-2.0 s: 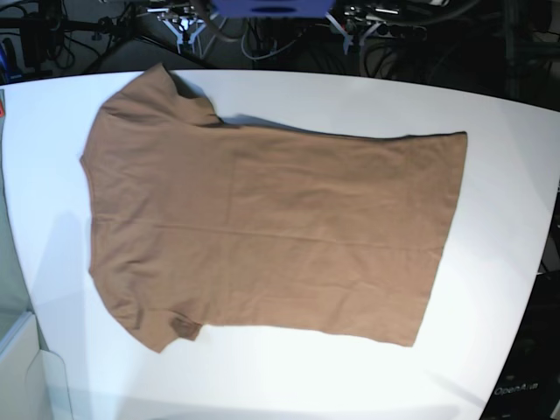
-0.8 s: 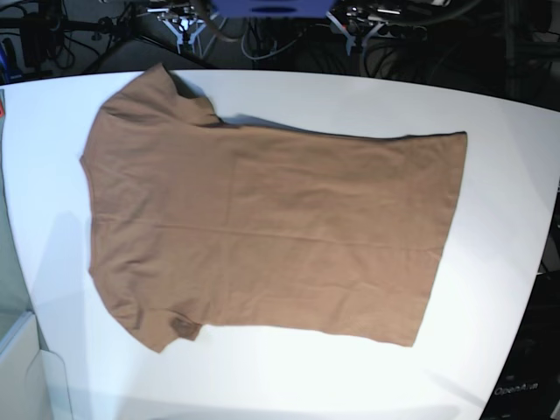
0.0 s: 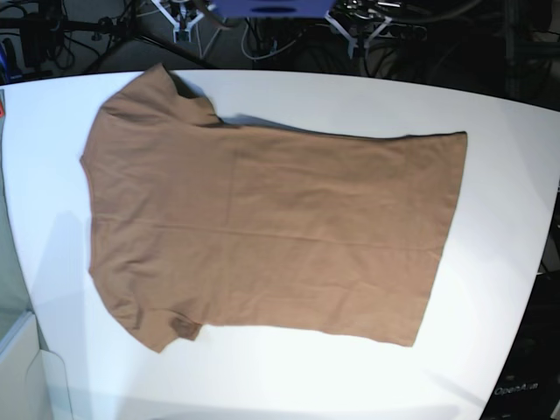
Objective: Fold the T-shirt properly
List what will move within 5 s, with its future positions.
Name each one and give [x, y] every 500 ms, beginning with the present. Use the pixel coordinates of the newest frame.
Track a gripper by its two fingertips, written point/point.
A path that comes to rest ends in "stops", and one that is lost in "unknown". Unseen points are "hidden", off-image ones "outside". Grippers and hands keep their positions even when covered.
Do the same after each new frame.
robot's left gripper: [344, 31]/[344, 31] [362, 13]/[361, 13] outside outside [435, 41]/[419, 41] [488, 86]/[472, 87] [499, 95]/[483, 96] [490, 105]/[474, 107] [493, 109]/[478, 111] [509, 106]/[494, 109] [492, 140]/[478, 143]
robot's right gripper: [194, 17]/[193, 17] outside outside outside [150, 16]/[114, 22] [147, 90]/[114, 91] [121, 119]/[108, 110] [122, 104]/[110, 92] [135, 105]/[123, 92] [143, 101]/[137, 95] [140, 98]/[139, 97]

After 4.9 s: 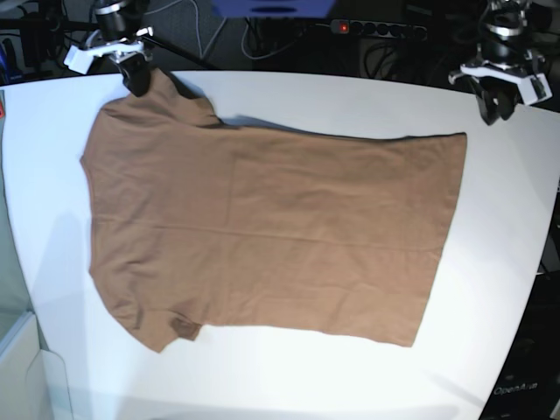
brown T-shirt: [261, 222] [261, 222] [261, 222] [261, 222] [261, 224] [264, 224] [273, 219] [277, 216] [276, 215] [275, 215] [268, 225]
robot's left gripper: [498, 122]/[483, 125] [491, 145]/[463, 152] [479, 146]/[455, 153] [461, 147]/[459, 147] [457, 158]/[455, 158] [453, 137]/[451, 138] [477, 130]/[453, 131] [479, 130]/[454, 133] [466, 137]/[455, 138] [456, 135]/[453, 135] [453, 164]/[450, 164]
robot's right gripper: [140, 97]/[140, 96] [136, 101]/[135, 101] [137, 101]/[136, 100] [137, 101]/[136, 100] [129, 111]/[128, 110] [134, 127]/[133, 127] [134, 128]/[133, 127] [133, 125]/[132, 124] [132, 127]/[131, 126] [132, 126]/[131, 125] [117, 155]/[116, 154]

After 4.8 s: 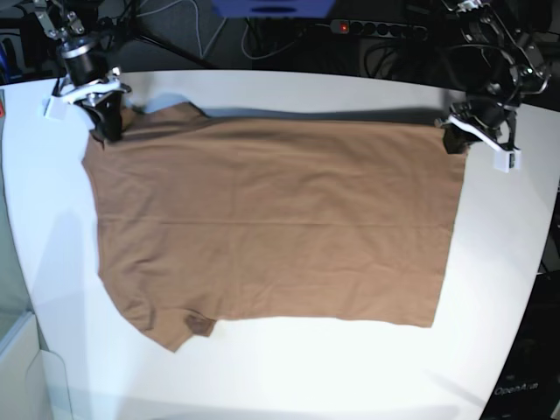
brown T-shirt: [270, 220] [265, 235] [261, 250] [266, 248] [267, 247] [267, 247] [267, 247] [267, 251] [268, 254] stops
robot's left gripper: [452, 151]/[449, 151] [460, 186]/[457, 187] [469, 225]/[466, 226] [468, 237]/[466, 238] [467, 233]/[464, 235] [467, 229]/[465, 231] [466, 225]/[464, 227] [471, 237]/[468, 238] [463, 251]/[461, 253] [468, 266]/[466, 268] [477, 266]/[460, 282]
robot's right gripper: [116, 141]/[114, 141] [119, 185]/[117, 184] [102, 221]/[101, 220] [101, 231]/[100, 229] [131, 219]/[129, 217] [147, 206]/[131, 192] [153, 202]/[149, 199] [142, 236]/[141, 235] [140, 275]/[139, 274] [142, 265]/[141, 264] [160, 268]/[146, 258]

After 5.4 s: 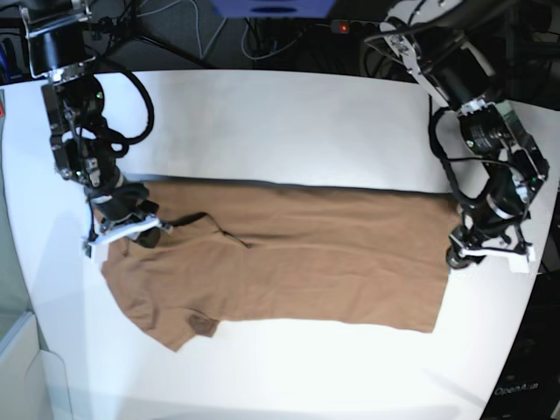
brown T-shirt: [268, 256] [268, 256] [267, 251] [266, 229] [267, 197] [266, 178] stops
robot's left gripper: [466, 258]/[455, 268] [434, 233]/[433, 234] [433, 217]/[432, 218] [434, 180]/[433, 181] [440, 136]/[439, 136] [460, 132]/[458, 133] [462, 169]/[461, 170] [497, 163]/[485, 174] [515, 199]/[505, 210] [520, 209]/[510, 220] [511, 217]/[500, 228]
robot's right gripper: [157, 247]/[152, 244] [140, 221]/[138, 220] [134, 208]/[132, 207] [117, 168]/[116, 167] [111, 138]/[110, 137] [108, 116]/[107, 116] [108, 119]/[107, 118] [108, 120]/[107, 119] [117, 118]/[115, 118] [112, 178]/[101, 178] [150, 272]/[131, 276]

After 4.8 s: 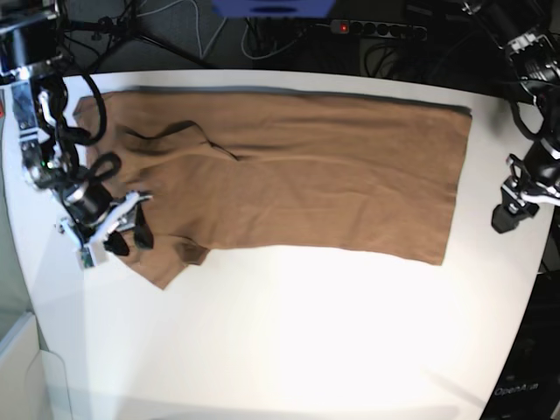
robot's left gripper: [511, 220]/[500, 230] [510, 212]/[499, 223] [508, 206]/[497, 216] [507, 203]/[496, 214] [507, 203]/[496, 214] [507, 201]/[496, 211] [506, 202]/[495, 212] [504, 212]/[494, 223] [473, 249]/[459, 260] [459, 240]/[446, 251] [450, 251]/[436, 261]
robot's right gripper: [152, 246]/[131, 251] [142, 290]/[125, 294] [156, 285]/[139, 289] [173, 281]/[156, 284] [161, 291]/[144, 294] [152, 285]/[135, 286] [157, 277]/[149, 278] [156, 276]/[155, 276] [150, 275]/[149, 275] stops

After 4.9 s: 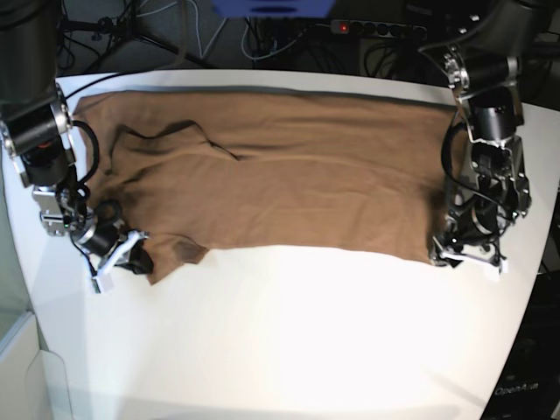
brown T-shirt: [263, 177] [263, 176] [263, 173] [258, 164] [250, 151] [252, 159] [253, 166] stops
robot's left gripper: [450, 251]/[436, 261] [446, 253]/[444, 254] [441, 255]/[439, 256] [438, 241]/[436, 241] [435, 218]/[433, 218] [435, 214]/[433, 215] [435, 214]/[433, 215] [436, 214]/[434, 215] [444, 238]/[442, 239] [452, 272]/[436, 279] [426, 270]/[409, 276]
robot's right gripper: [147, 274]/[146, 274] [147, 275]/[145, 275] [134, 267]/[133, 267] [111, 241]/[109, 241] [88, 223]/[87, 223] [89, 235]/[87, 235] [140, 249]/[139, 250] [123, 256]/[121, 257] [120, 223]/[118, 224] stops

